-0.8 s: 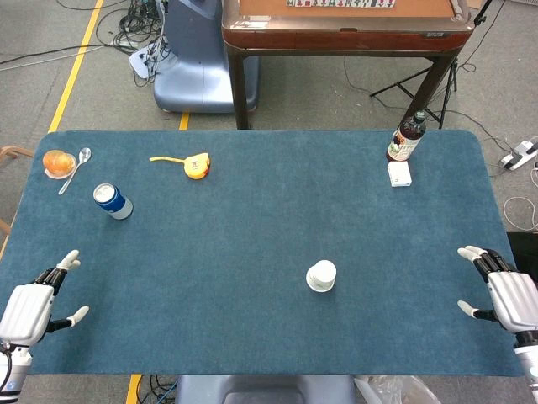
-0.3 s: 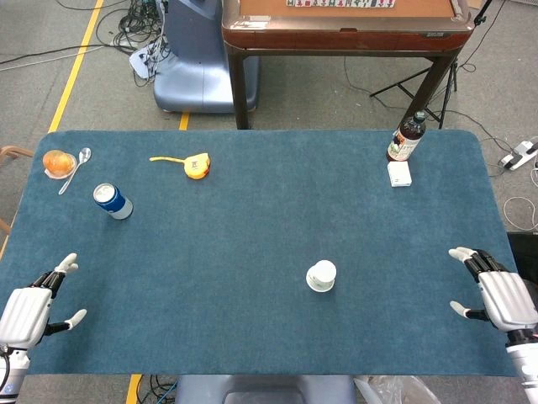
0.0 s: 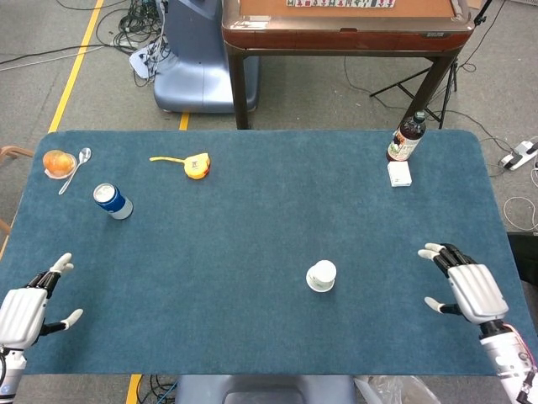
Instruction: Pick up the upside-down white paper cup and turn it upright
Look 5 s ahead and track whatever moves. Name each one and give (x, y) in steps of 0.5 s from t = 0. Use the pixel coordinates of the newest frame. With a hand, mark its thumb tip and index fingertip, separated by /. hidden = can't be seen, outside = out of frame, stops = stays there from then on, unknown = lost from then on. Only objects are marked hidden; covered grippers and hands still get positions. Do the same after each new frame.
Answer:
white paper cup: (321, 276) (321, 276) (321, 276) (321, 276) (321, 276) (321, 276) (322, 276) (325, 272) (332, 270) (345, 270) (352, 271)
left robot hand: (82, 311)/(70, 254) (75, 310)/(61, 254) (73, 309)/(58, 253) (68, 308)/(50, 252) (64, 307)/(44, 251) (61, 308)/(41, 251) (61, 308)/(41, 252) (64, 310)/(45, 253) (66, 311)/(48, 253) stops
right robot hand: (425, 299)/(419, 252) (375, 279)/(361, 252) (346, 286)/(330, 253) (329, 288)/(312, 255) (325, 289)/(309, 256) (325, 290)/(312, 260) (327, 289)/(319, 263) (329, 283)/(326, 259) (334, 282)/(334, 254) (346, 283)/(343, 241) (358, 283)/(348, 237)

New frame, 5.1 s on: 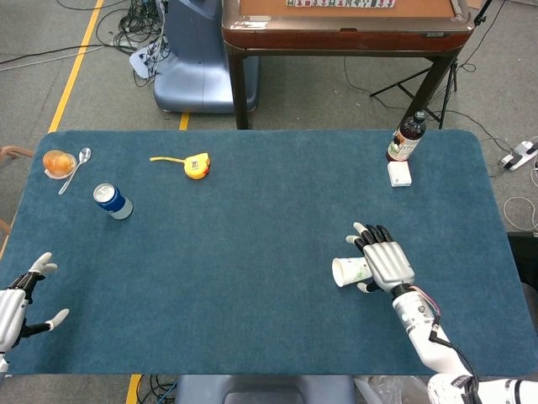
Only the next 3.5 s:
white paper cup: (352, 271) (352, 271) (351, 272) (340, 273) (337, 265) (336, 270) (345, 266) (345, 266)
right robot hand: (359, 284)/(347, 240) (355, 288)/(344, 249) (351, 290)/(340, 258) (339, 287)/(336, 260) (334, 277)/(337, 252) (333, 283)/(336, 257) (346, 286)/(354, 233) (392, 277)/(396, 223)

